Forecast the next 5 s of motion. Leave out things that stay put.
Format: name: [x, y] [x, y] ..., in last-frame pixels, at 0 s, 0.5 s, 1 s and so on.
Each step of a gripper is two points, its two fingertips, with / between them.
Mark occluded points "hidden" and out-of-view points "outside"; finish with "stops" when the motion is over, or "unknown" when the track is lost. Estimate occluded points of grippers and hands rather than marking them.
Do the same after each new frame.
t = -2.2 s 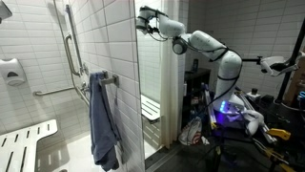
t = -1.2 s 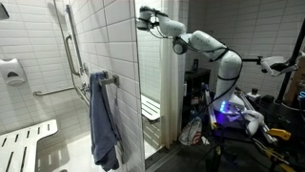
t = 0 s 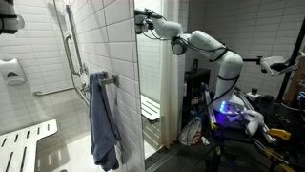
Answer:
white shower curtain: hidden hidden hidden hidden hidden hidden hidden hidden hidden [4, 161] [7, 155]

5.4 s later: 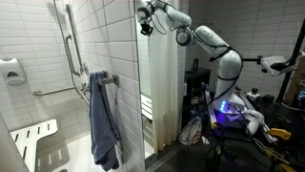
white shower curtain: [10, 148] hidden hidden hidden hidden hidden [5, 159] [10, 148] [10, 147] [10, 146] [13, 135]

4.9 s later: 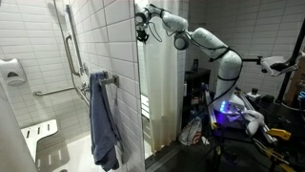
white shower curtain: [12, 136] [16, 124] [19, 119] [21, 115] [23, 112] [25, 108] [27, 105] [29, 103] [32, 100] [24, 109] [22, 112]
black two-finger gripper: outside [0, 49]/[1, 48] [6, 48]/[7, 48] [12, 47]/[14, 47] [19, 46]/[21, 46] [26, 45]/[28, 45] [33, 45]/[35, 44] [40, 44]/[42, 44] [46, 42]/[48, 41] [23, 45]/[25, 45] [16, 46]/[18, 46]

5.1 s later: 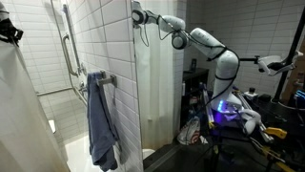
white shower curtain: [21, 112] [27, 106] [30, 102] [32, 100] [33, 98] [33, 98] [33, 98] [34, 98] [37, 96] [40, 94] [42, 93]
black two-finger gripper: [16, 46]/[18, 46] [30, 45]/[32, 44] [39, 44]/[40, 43] [47, 42]/[49, 41] [50, 42]/[52, 41] [51, 42]/[52, 41] [51, 42]/[52, 41] [51, 42]/[53, 41] [59, 41]/[61, 40] [67, 40]/[69, 39] [74, 39]/[76, 38]

